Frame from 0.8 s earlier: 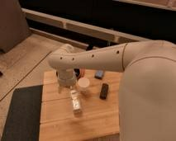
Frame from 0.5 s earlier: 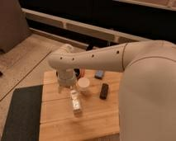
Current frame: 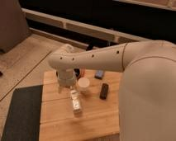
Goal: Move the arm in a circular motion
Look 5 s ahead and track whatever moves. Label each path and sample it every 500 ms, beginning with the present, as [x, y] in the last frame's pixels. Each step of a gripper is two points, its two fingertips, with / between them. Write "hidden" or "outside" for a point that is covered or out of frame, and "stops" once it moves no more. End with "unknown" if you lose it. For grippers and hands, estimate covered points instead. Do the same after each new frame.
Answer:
white robot gripper: [60, 93]/[73, 89] [60, 93]/[73, 89] [60, 93]/[73, 89] [64, 89]/[77, 86] [82, 75]/[95, 72] [86, 70]/[99, 68] [90, 65]/[102, 63] [88, 61]/[100, 59] [78, 62]/[90, 60] [69, 67]/[82, 64] [68, 75]/[81, 72]

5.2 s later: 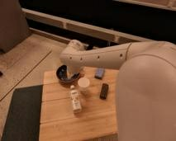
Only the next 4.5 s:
white robot gripper: [69, 79]/[82, 76] [90, 77]/[104, 75] [100, 66]/[113, 64] [84, 56]/[97, 53] [67, 57]/[80, 54] [57, 73]/[71, 69] [73, 81]/[87, 78] [91, 72]/[106, 70] [91, 63]/[104, 60] [78, 59]/[90, 56]

